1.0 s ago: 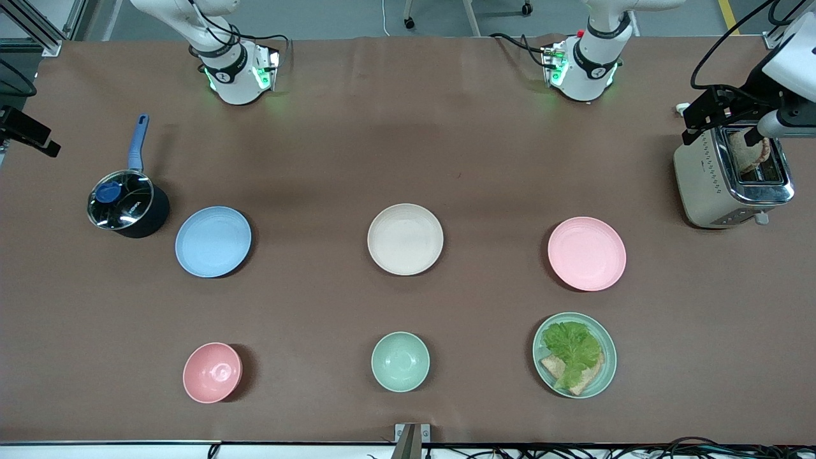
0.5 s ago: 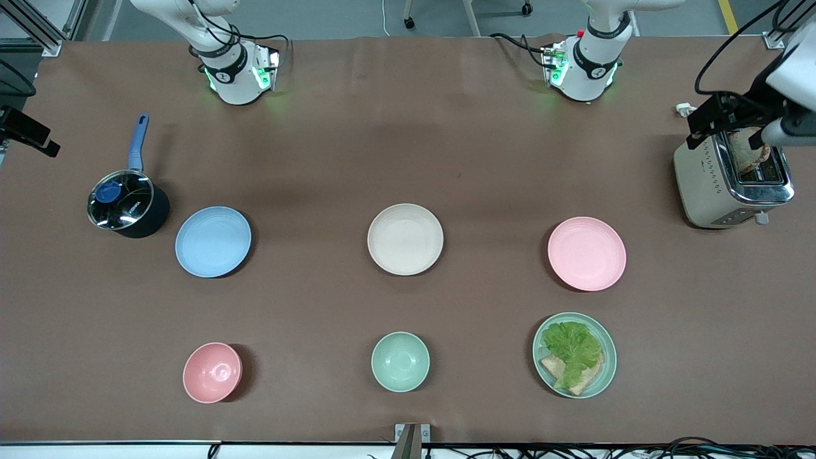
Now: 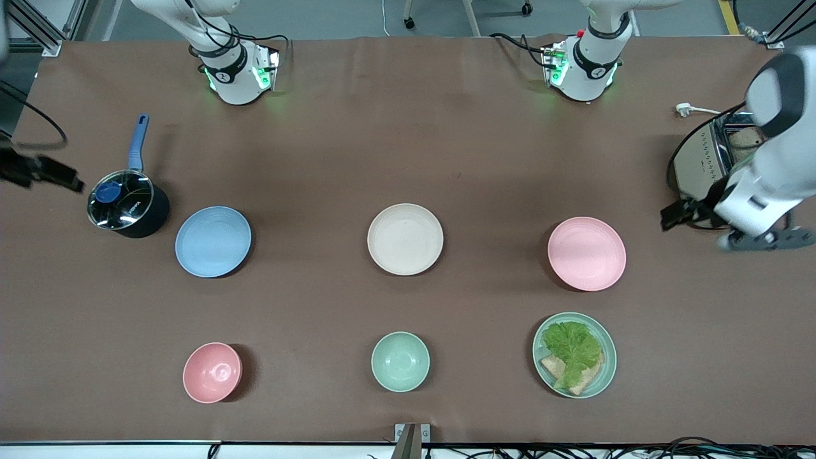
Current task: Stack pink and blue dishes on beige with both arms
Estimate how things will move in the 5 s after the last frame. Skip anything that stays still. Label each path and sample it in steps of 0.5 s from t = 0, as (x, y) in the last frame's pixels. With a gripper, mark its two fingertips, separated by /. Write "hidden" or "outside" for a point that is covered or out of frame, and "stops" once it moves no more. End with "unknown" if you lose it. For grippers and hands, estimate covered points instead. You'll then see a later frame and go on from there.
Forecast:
pink plate: (587, 254) (587, 254) (586, 254) (585, 255) (579, 268) (522, 246) (465, 237) (412, 230) (409, 233) stops
blue plate: (213, 241) (213, 241) (213, 241) (213, 241) (213, 241) (211, 248) (217, 249) (227, 250) (282, 254) (332, 245) (355, 236)
robot's left gripper: (665, 227)/(710, 225) (631, 256)/(666, 253) (612, 267)/(634, 266) (615, 266)/(623, 266) (617, 267)/(619, 267) (568, 243)/(570, 243) (476, 221)/(478, 221) (447, 228)/(448, 228) (443, 233)/(444, 233) (436, 237)/(444, 238) (449, 245)/(483, 246)
robot's right gripper: (34, 184)/(81, 189) (124, 243)/(161, 244) (148, 250)/(178, 250) (165, 248)/(184, 249) (170, 247)/(185, 247) (173, 247)/(174, 247) (152, 248)/(153, 248) (182, 254)/(183, 254) (237, 258)/(239, 258) (288, 246)/(289, 246) (317, 232)/(318, 232)

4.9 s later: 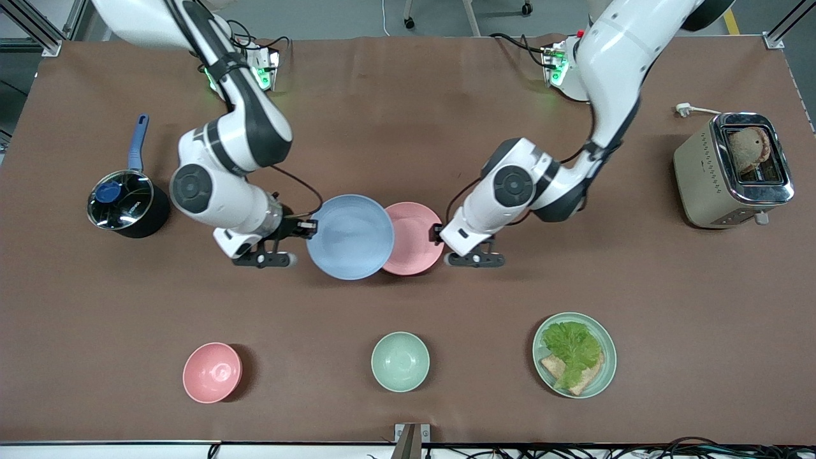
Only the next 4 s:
blue plate: (351, 237) (374, 233) (397, 229) (417, 226) (414, 230) stops
robot's left gripper: (437, 242)/(466, 243) (555, 250)/(603, 244) (651, 218)/(708, 214) (714, 190)/(774, 191) (720, 178)/(781, 180) (706, 166)/(764, 166) (701, 159)/(757, 158) (690, 155)/(746, 156) (688, 151)/(745, 152)
robot's right gripper: (309, 235)/(310, 235) (359, 221)/(360, 221) (382, 219)/(383, 219) (378, 221)/(380, 221) (362, 225)/(383, 226) (259, 239)/(298, 244) (74, 201)/(118, 215) outside/(41, 152) outside/(38, 162)

